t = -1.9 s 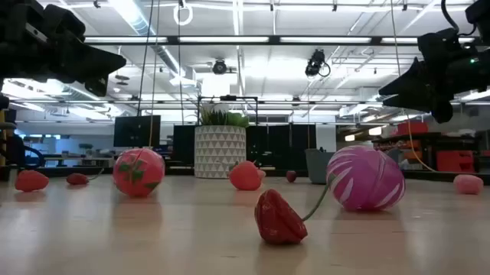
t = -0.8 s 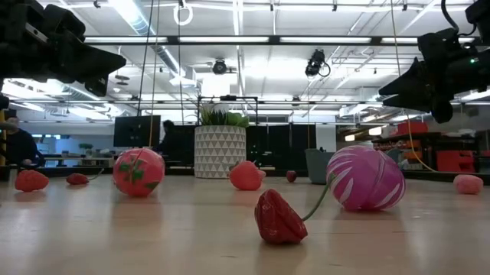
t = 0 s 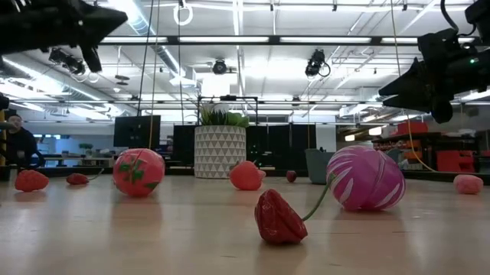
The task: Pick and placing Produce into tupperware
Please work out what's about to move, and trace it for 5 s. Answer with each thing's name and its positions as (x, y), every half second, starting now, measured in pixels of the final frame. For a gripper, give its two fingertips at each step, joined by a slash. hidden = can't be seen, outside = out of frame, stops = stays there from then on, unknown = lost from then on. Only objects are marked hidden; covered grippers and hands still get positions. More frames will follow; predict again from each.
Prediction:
pink raspberry: (468, 184) (468, 184) (468, 184) (468, 184) (468, 184) (468, 184) (468, 184) (471, 184) (466, 181) (430, 156) (345, 118)
robot's left gripper: (127, 15)/(126, 13) outside outside outside (135, 21)/(136, 9) (141, 30)/(142, 15) (141, 30)/(143, 15) (141, 30)/(143, 15) (141, 30)/(143, 16) (142, 30)/(143, 15) (144, 22)/(145, 7)
robot's right gripper: (379, 93)/(383, 103) (376, 69)/(379, 82) (382, 29)/(382, 47) outside/(360, 12) (326, 20)/(327, 40) (458, 108)/(464, 110) (458, 155)/(478, 155) (463, 182)/(483, 179) (461, 195)/(478, 191) (408, 148)/(416, 150) (338, 130)/(346, 132)

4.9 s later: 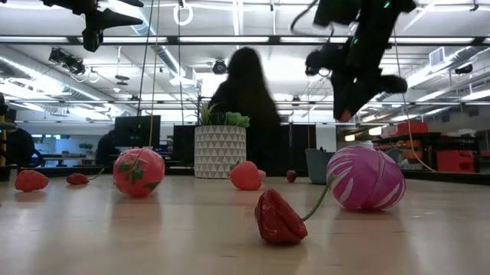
pink raspberry: (345, 115) (346, 130) hidden hidden hidden hidden hidden hidden hidden hidden hidden
robot's left gripper: (144, 22)/(145, 7) (144, 24)/(145, 9) (144, 23)/(145, 9) (148, 33)/(150, 17) (132, 112)/(138, 103) (127, 164)/(136, 163) (133, 182)/(143, 183) (142, 179)/(150, 179) (232, 95)/(236, 91) (306, 89)/(312, 84) (334, 150)/(344, 146)
robot's right gripper: (336, 121)/(344, 123) (338, 140)/(346, 142) (325, 135)/(334, 138) (325, 130)/(341, 139) (372, 109)/(389, 126) (412, 98)/(436, 117) (408, 99)/(431, 117) (404, 99)/(426, 117) outside outside outside

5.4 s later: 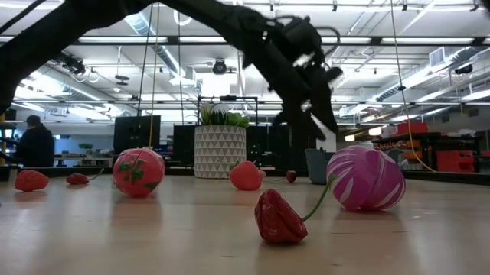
small dark red fruit: hidden hidden hidden hidden hidden hidden (376, 102) (364, 118) hidden hidden hidden
robot's left gripper: (325, 136)/(338, 128) (317, 65)/(326, 55) (310, 39)/(317, 27) (309, 39)/(316, 27) (308, 36)/(315, 24) outside outside outside outside outside (222, 44)/(226, 33)
robot's right gripper: outside outside outside outside outside outside (439, 127)/(455, 132) (348, 121)/(356, 122) (344, 152)/(355, 152) (336, 99)/(347, 108) (340, 56)/(353, 69)

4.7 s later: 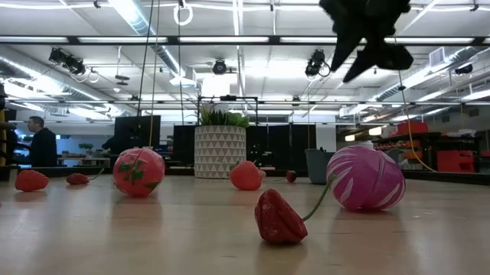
pinkish red berry: (258, 175) (258, 175) (258, 175) (258, 175) (258, 175) (257, 176) (273, 160) (305, 125) (306, 113) (316, 105) (336, 123)
robot's left gripper: outside (244, 86)/(250, 78) (253, 163)/(263, 162) (257, 164)/(269, 162) (257, 178)/(271, 177) (262, 180)/(270, 179) (279, 163)/(287, 160) (311, 126)/(319, 119) (311, 115)/(318, 109) (324, 105)/(331, 98) (336, 134)/(344, 131)
robot's right gripper: (331, 70)/(343, 81) (350, 59)/(364, 73) (363, 57)/(378, 72) (363, 57)/(378, 72) (365, 59)/(379, 73) (365, 59)/(379, 73) (370, 56)/(384, 71) (410, 56)/(427, 71) stops

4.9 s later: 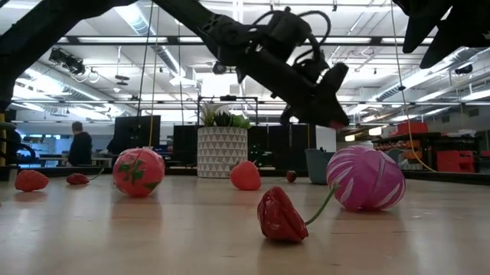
dark red cherry: (291, 176) (291, 176) (290, 176) (289, 176) (289, 176) (289, 176) (289, 176) (293, 176) (294, 177) (297, 173) (306, 150)
gray tupperware container: (351, 167) (345, 164) (339, 164) (335, 167) (335, 167) (335, 167) (335, 167) (338, 167) stops
robot's left gripper: (340, 126)/(348, 122) (327, 145)/(334, 144) (325, 161)/(332, 160) (324, 159)/(334, 158) (299, 119)/(306, 117) (279, 141)/(282, 142) (281, 172)/(283, 177) (287, 168)/(291, 173) (291, 178)/(296, 182) (292, 179)/(297, 182) (288, 170)/(290, 170)

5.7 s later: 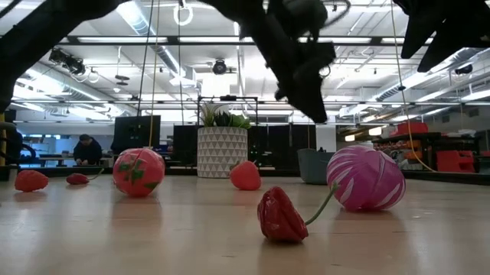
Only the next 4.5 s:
small red pepper with stem: (78, 179) (78, 179) (78, 179) (78, 179) (78, 179) (78, 179) (78, 179) (78, 179) (80, 179) (113, 161)
robot's left gripper: (325, 121)/(328, 121) (320, 159)/(324, 159) (308, 152)/(315, 152) (218, 67)/(221, 59) (134, 38)/(139, 32) (110, 135)/(123, 129) (92, 168)/(103, 166) (96, 176)/(107, 174) (98, 180)/(104, 180) (147, 160)/(147, 160)
robot's right gripper: (405, 59)/(421, 72) (401, 58)/(417, 71) (401, 57)/(417, 71) (400, 56)/(416, 70) (396, 51)/(412, 66) (375, 50)/(390, 64) stops

